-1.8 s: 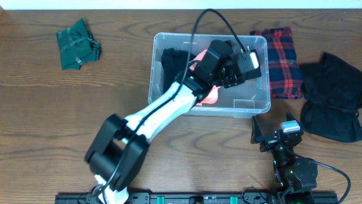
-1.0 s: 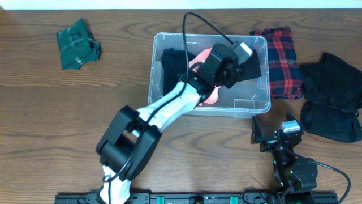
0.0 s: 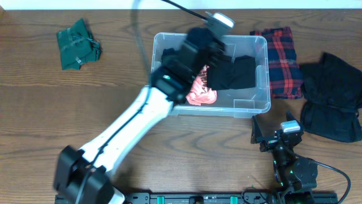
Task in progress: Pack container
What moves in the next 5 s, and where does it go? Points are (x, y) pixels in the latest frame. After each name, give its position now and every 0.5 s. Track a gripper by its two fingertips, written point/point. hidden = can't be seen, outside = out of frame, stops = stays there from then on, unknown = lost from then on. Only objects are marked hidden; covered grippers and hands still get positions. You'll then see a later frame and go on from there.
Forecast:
clear plastic bin: (210, 74) (210, 74) (210, 74) (210, 74) (210, 74) (210, 74) (210, 74) (209, 74) (203, 75) (197, 75) (188, 75)
black rolled garment: (231, 71) (231, 71) (231, 71) (231, 71) (231, 71) (231, 71) (231, 71) (230, 72) (226, 72) (221, 73) (212, 73)
pink printed garment: (201, 76) (201, 76) (201, 76) (201, 76) (201, 76) (201, 76) (201, 76) (200, 77) (196, 77) (190, 77) (182, 77)
dark teal garment: (176, 75) (176, 75) (176, 75) (176, 75) (176, 75) (176, 75) (176, 75) (175, 75) (171, 76) (166, 76) (158, 75)
robot's left gripper: (208, 26)/(209, 26) (95, 14)/(110, 13) (64, 38)/(91, 32) (77, 42)/(103, 43) (98, 36)/(99, 36) (151, 49)/(152, 49) (165, 58)/(166, 58) (164, 66)/(164, 66) (155, 69)/(156, 69) (145, 69)/(145, 69) (132, 69)/(133, 69)

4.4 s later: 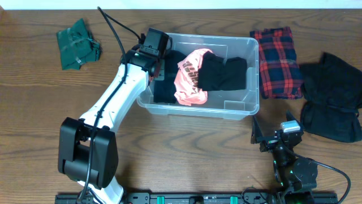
clear plastic bin: (199, 75) (190, 75) (180, 75) stops
black rolled garment: (222, 73) (214, 73) (206, 73) stops
pink printed garment: (192, 77) (184, 77) (175, 77) stops
dark teal garment: (168, 76) (160, 76) (152, 75) stops
robot's left gripper: (148, 69)/(149, 69) (132, 70)/(132, 70) (166, 54)/(166, 54) (216, 54)/(217, 54) (215, 69)/(215, 69) (214, 74)/(214, 74) (209, 66)/(210, 66) (198, 77)/(199, 77) (197, 60)/(198, 61) (129, 39)/(129, 39) (70, 52)/(75, 49)

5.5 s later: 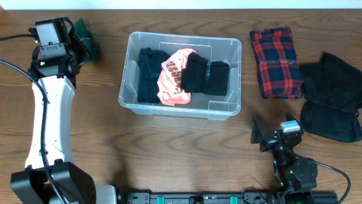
green folded garment: (78, 45) (78, 45) (78, 45) (78, 45) (78, 45) (78, 45) (76, 45) (74, 44) (75, 36) (97, 24) (180, 45)
robot's left gripper: (62, 58)/(80, 45) (60, 59)/(82, 45) (63, 58)/(84, 44) (65, 52)/(89, 41) (70, 52)/(95, 46) (72, 63)/(97, 59) (76, 62)/(94, 59) (84, 61)/(85, 61) (72, 49)/(73, 49) (92, 31)/(92, 31) (162, 57)/(162, 58)

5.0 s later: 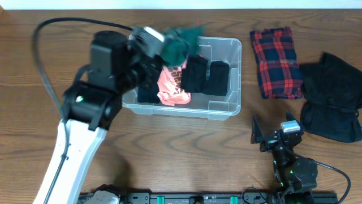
green folded garment: (180, 45) (211, 87) (217, 94) (218, 93) (211, 92) (204, 92) (200, 93) stops
robot's left gripper: (162, 57)/(162, 58) (200, 88)/(200, 89) (198, 88)/(198, 89) (201, 84)/(201, 85) (191, 83)/(192, 84) (182, 68)/(186, 90) (181, 60)/(183, 70) (194, 67)/(196, 69) (199, 89)/(201, 90) (203, 73)/(205, 75) (115, 30)/(144, 37)

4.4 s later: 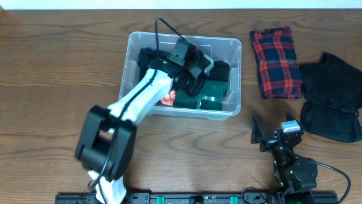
robot's left gripper: (202, 83)/(204, 85) (141, 31)/(163, 39) (35, 55)/(69, 45) (14, 66)/(48, 53) stops
robot's right gripper: (255, 117)/(286, 112) (255, 117)/(286, 112) (255, 117)/(286, 112) (255, 117)/(286, 112) (258, 114)/(290, 109) (292, 92)/(335, 93) (302, 77)/(343, 72) (287, 72)/(319, 69) (289, 52)/(319, 47) (296, 50)/(323, 47) (281, 56)/(304, 56)

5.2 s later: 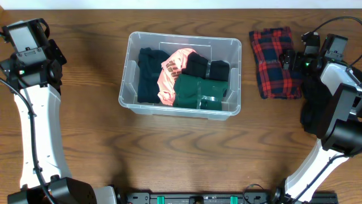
red plaid garment: (275, 63) (269, 69) (268, 71) (267, 72) (266, 73) (264, 73) (271, 57) (237, 40) (186, 44) (157, 57) (156, 63)
robot's right gripper: (280, 57)/(300, 58) (273, 65)/(290, 69) (273, 66)/(292, 72) (272, 68)/(292, 73) (266, 75)/(286, 80) (270, 77)/(272, 78) (279, 62)/(281, 63) (255, 36)/(258, 36) (178, 53)/(181, 53) (161, 62)/(164, 63) (162, 66)/(165, 67)

